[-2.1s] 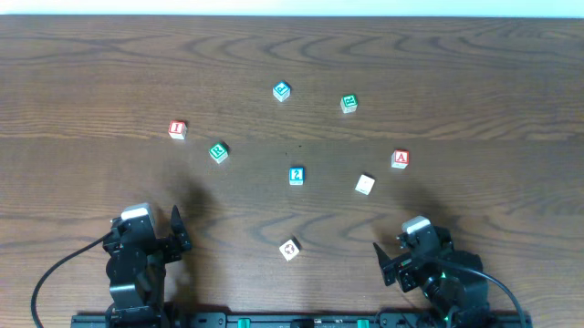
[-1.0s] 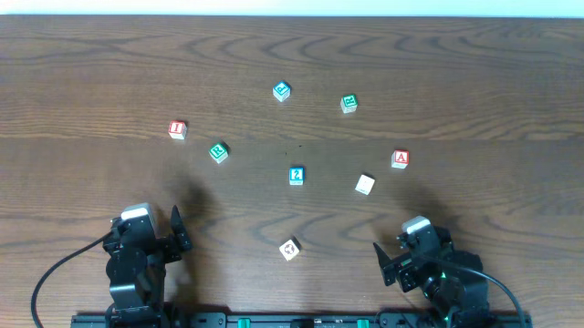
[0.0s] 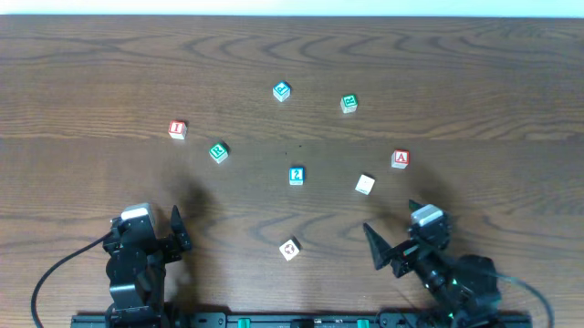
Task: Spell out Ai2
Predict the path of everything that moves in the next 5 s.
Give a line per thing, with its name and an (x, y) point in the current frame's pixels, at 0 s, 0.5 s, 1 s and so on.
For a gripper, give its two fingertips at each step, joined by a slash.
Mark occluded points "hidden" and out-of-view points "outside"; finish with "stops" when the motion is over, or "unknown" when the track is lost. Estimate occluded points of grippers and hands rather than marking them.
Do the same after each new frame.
robot's left gripper: (129, 218)/(174, 209) (129, 218)/(174, 209) (129, 218)/(174, 209) (131, 217)/(176, 208) (160, 192)/(199, 191) (158, 182)/(200, 179) (142, 145)/(186, 146) (151, 118)/(190, 128) (161, 126)/(195, 134) (160, 127)/(184, 131) (168, 129)/(186, 132)
robot's right gripper: (365, 226)/(406, 204) (390, 193)/(424, 184) (363, 191)/(394, 190) (355, 200)/(386, 203) (348, 212)/(378, 215) (351, 207)/(382, 211) (353, 204)/(387, 202) stops

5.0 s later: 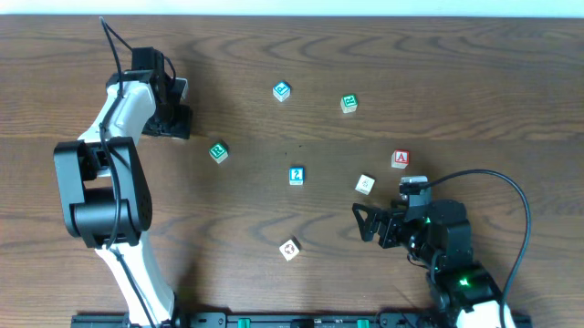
red letter I block: (178, 129) (178, 129) (183, 107) hidden hidden hidden hidden hidden hidden hidden hidden
robot's left gripper: (168, 129)/(186, 132) (172, 130)/(182, 131) (180, 102)/(191, 102) (286, 117)/(296, 119) (291, 142)/(302, 142) (299, 146)/(310, 146) (297, 145)/(307, 145) (293, 146)/(307, 146) (285, 152)/(304, 153) (284, 164)/(299, 164) (284, 180)/(308, 179)
robot's right gripper: (355, 207)/(390, 203) (355, 206)/(390, 203) (365, 192)/(400, 191) (411, 173)/(453, 182) (413, 174)/(456, 183) (414, 172)/(457, 180) (414, 172)/(457, 180) (414, 172)/(457, 180) (414, 172)/(457, 180) (407, 178)/(449, 184) (421, 174)/(468, 177)

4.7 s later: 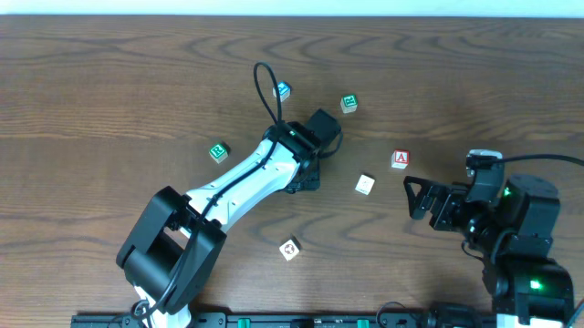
robot's left gripper: (283, 181)/(303, 181) (286, 178)/(310, 176) (288, 179)/(304, 179) (289, 177)/(299, 177) (314, 134)/(325, 134) (319, 137)/(329, 138) (315, 142)/(325, 142) (313, 143)/(323, 143) (311, 143)/(324, 144) (308, 156)/(322, 157) (306, 168)/(316, 169)
robot's right gripper: (407, 179)/(449, 185) (422, 175)/(470, 177) (422, 175)/(470, 177) (422, 176)/(471, 177) (422, 175)/(471, 176) (423, 174)/(472, 174) (422, 176)/(471, 177) (422, 176)/(471, 177) (422, 176)/(471, 177) (422, 176)/(471, 177) (415, 173)/(458, 179)

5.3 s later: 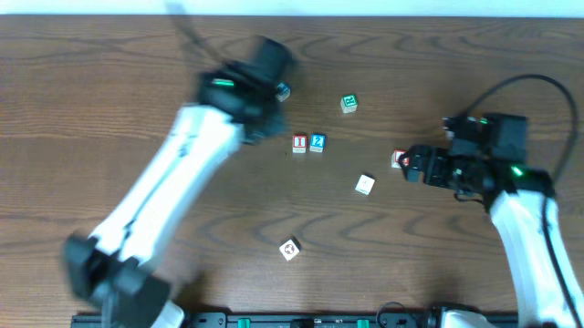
robot's left gripper: (256, 128)/(268, 126) (152, 115)/(169, 107) (149, 112)/(169, 104) (147, 112)/(167, 103) (143, 110)/(164, 103) (107, 117)/(128, 107) (97, 117)/(121, 105) (101, 118)/(126, 106) stops
robot's right gripper: (401, 159)/(439, 167) (388, 160)/(426, 166) (383, 157)/(406, 160) (391, 159)/(403, 160) (386, 134)/(397, 135) (289, 108)/(300, 107) (268, 134)/(278, 133) (273, 140)/(283, 139) (277, 144)/(286, 144) stops

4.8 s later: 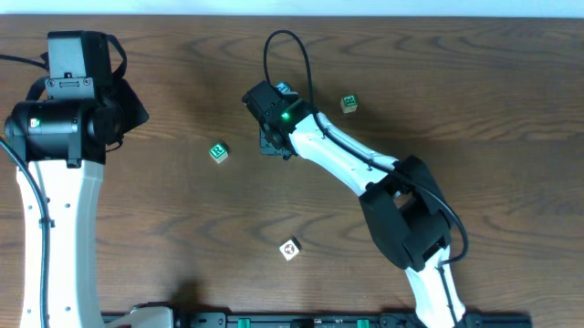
robot's left gripper: (101, 117)/(126, 104) (101, 116)/(126, 104) (111, 110)/(128, 102) (219, 98)/(220, 98) (259, 118)/(260, 118) (266, 127)/(267, 127) (263, 131)/(264, 130) (268, 133)/(269, 133) (274, 138)/(274, 137) stops
robot's right gripper: (278, 143)/(289, 143) (277, 143)/(291, 143) (284, 123)/(284, 123) (390, 97)/(390, 97) (352, 139)/(352, 139) (346, 138)/(346, 138) (333, 139)/(333, 139) (331, 143)/(331, 143) (328, 147)/(328, 147) (324, 146)/(324, 146) (323, 143)/(323, 143)

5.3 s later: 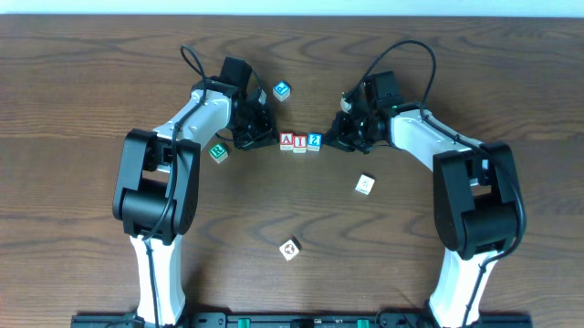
robot's left gripper: (277, 141)/(278, 140) (278, 139)/(278, 139) (277, 138)/(277, 138) (272, 141)/(272, 141) (243, 92)/(244, 91) (137, 161)/(196, 166) (124, 226)/(184, 231) (72, 204)/(138, 194) (123, 204)/(173, 199) (140, 210)/(186, 206) (140, 210)/(186, 206)
robot's right gripper: (323, 141)/(323, 141) (322, 140)/(322, 140) (320, 141)/(320, 141) (331, 144)/(331, 144) (358, 75)/(358, 75) (383, 125)/(432, 114) (389, 152)/(440, 141) stops

